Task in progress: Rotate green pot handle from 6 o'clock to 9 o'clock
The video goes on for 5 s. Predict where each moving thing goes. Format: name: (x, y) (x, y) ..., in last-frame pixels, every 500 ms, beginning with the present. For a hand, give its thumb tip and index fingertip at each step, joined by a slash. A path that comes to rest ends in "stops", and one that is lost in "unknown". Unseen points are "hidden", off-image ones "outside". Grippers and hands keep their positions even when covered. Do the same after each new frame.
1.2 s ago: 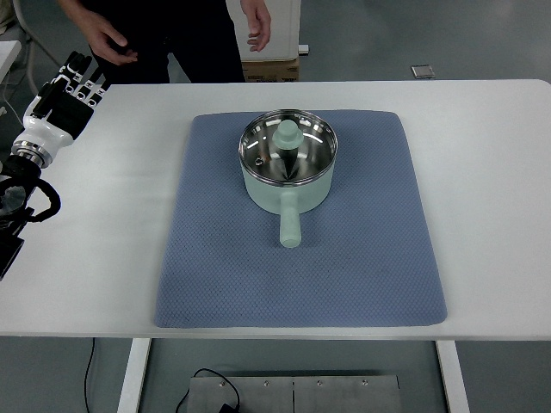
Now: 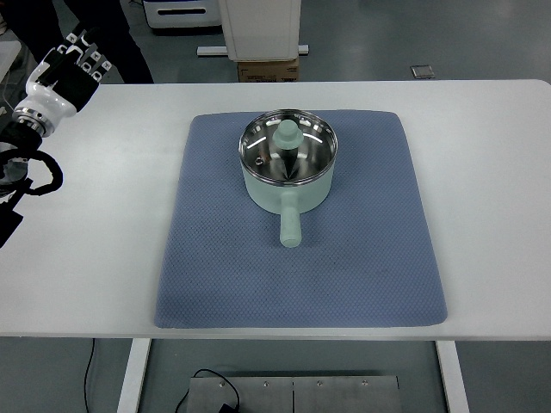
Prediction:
green pot with lid: (288, 167) (288, 167) (288, 167) (288, 167) (285, 167) (280, 165) (277, 164) stops
black and white robot hand: (83, 28)/(96, 32) (205, 106)/(235, 77) (327, 184)/(374, 122) (325, 233)/(375, 172) (288, 258)/(337, 206) (249, 258)/(298, 209) (218, 249)/(265, 202) (194, 229)/(237, 182) (179, 209)/(219, 160) (178, 176)/(210, 125) (178, 108)/(207, 58)

